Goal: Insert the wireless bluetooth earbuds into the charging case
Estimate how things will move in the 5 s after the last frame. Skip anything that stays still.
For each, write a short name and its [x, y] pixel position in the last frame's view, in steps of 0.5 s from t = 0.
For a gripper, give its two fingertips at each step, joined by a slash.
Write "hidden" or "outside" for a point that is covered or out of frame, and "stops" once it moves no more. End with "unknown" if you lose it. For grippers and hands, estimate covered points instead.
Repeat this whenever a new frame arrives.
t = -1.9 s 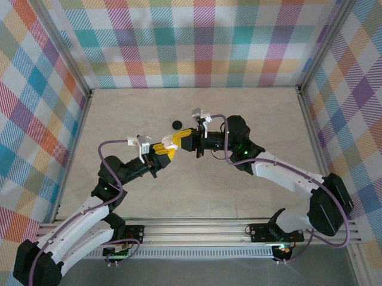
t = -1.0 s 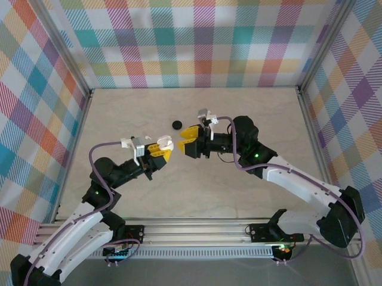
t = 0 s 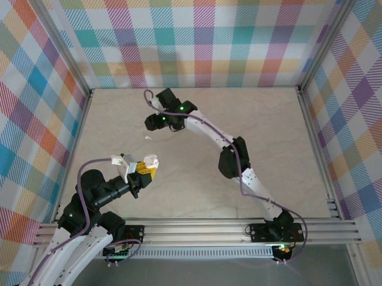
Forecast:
white charging case: [151, 161] [148, 163] [147, 164] [144, 166] [142, 167] [143, 166] [157, 160] [166, 154] [170, 153] [173, 152] [179, 154]
white earbud: [155, 161] [153, 163] [151, 164] [149, 166] [146, 167] [147, 166] [160, 160] [170, 155] [174, 154] [178, 153] [183, 156]
white earbud: [148, 138] [148, 138] hidden hidden hidden hidden hidden [204, 163] hidden hidden hidden
robot's left gripper: [153, 165]/[155, 168] [150, 167]/[153, 169] [150, 168]/[152, 170] [148, 169]/[150, 172] [143, 171]/[146, 174] [144, 170]/[147, 173] [159, 164]/[161, 166] [169, 156]/[171, 159] [182, 155]/[183, 158] [176, 155]/[178, 158] [173, 156]/[175, 159]
robot's right gripper: [147, 126]/[155, 123] [147, 134]/[154, 132] [143, 137]/[151, 135] [143, 140]/[147, 138] [144, 145]/[146, 144] [184, 156]/[185, 156] [200, 163]/[207, 162] [205, 149]/[213, 148] [201, 155]/[209, 153] [198, 164]/[206, 163] [196, 166]/[205, 165]

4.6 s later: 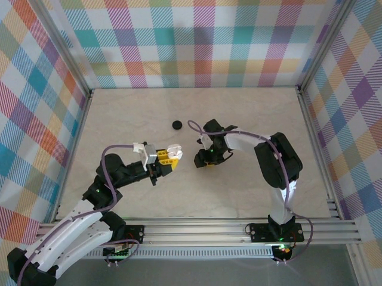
white charging case: [174, 152] [180, 155] [185, 158] [189, 161] [190, 163] [189, 163] [187, 162] [190, 160] [195, 155] [194, 152] [191, 147]
white earbud: [178, 153] [184, 156] [189, 159] [193, 162] [194, 164] [192, 164] [191, 163] [194, 161] [199, 157] [197, 155] hidden
white earbud: hidden hidden hidden [201, 164] [201, 164] [201, 164] [201, 163] hidden [199, 136] [191, 145] [188, 142]
robot's left gripper: [176, 155]/[177, 159] [174, 156]/[175, 160] [183, 160]/[184, 163] [190, 165]/[191, 169] [190, 167]/[191, 170] [190, 167]/[191, 170] [188, 166]/[189, 169] [191, 163]/[192, 167] [197, 158]/[198, 162] [196, 156]/[197, 159] [193, 150]/[194, 153]
robot's right gripper: [197, 167]/[205, 166] [196, 166]/[205, 165] [201, 164]/[209, 166] [199, 160]/[205, 162] [200, 161]/[205, 163] [200, 161]/[202, 161] [200, 150]/[201, 150] [207, 135]/[208, 135] [201, 137]/[201, 137] [193, 147]/[193, 147] [191, 140]/[191, 140]

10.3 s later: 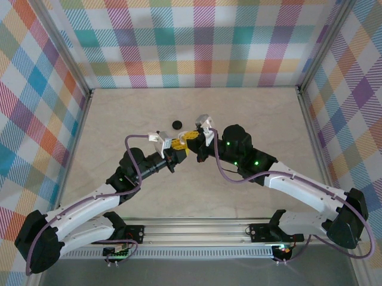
white charging case: [184, 139] [186, 141] [185, 139] [183, 139] [183, 139] [183, 138] [184, 137] [192, 141] [197, 145] stops
white earbud: hidden hidden hidden hidden hidden hidden [189, 137] [196, 142] hidden hidden hidden
white earbud: [182, 139] [183, 141] [184, 140] [181, 141] [181, 141] [181, 140] [182, 140] [190, 144] hidden hidden hidden
robot's left gripper: [187, 142]/[189, 145] [187, 144]/[189, 147] [187, 142]/[189, 144] [184, 142]/[187, 144] [184, 142]/[187, 144] [184, 142]/[187, 144] [185, 140]/[187, 142] [192, 145]/[194, 148] [200, 151]/[201, 154] [199, 149]/[201, 152] [197, 146]/[198, 149]
robot's right gripper: [184, 137]/[184, 137] [186, 139]/[186, 139] [186, 139]/[186, 138] [183, 140]/[184, 139] [182, 142]/[185, 139] [183, 143]/[186, 139] [188, 146]/[191, 140] [202, 121]/[209, 115] [191, 137]/[197, 134] [190, 141]/[195, 138] [203, 136]/[208, 133]

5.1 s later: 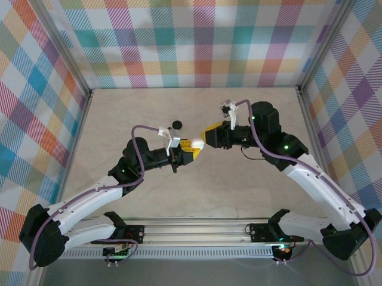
robot's left gripper: [197, 146]/[198, 149] [200, 147]/[202, 149] [202, 145]/[203, 147] [198, 141]/[200, 143] [202, 145]/[205, 145] [206, 147]/[209, 147] [203, 146]/[207, 146] [192, 146]/[204, 145] [171, 114]/[191, 118] [146, 133]/[165, 139] [128, 140]/[149, 143]
robot's right gripper: [201, 134]/[206, 131] [200, 137]/[203, 135] [201, 137]/[209, 131] [212, 134]/[223, 129] [216, 140]/[226, 140] [217, 142]/[227, 143] [218, 145]/[228, 146] [223, 139]/[235, 138] [248, 131]/[270, 132] [255, 143]/[276, 144] [251, 138]/[271, 138]

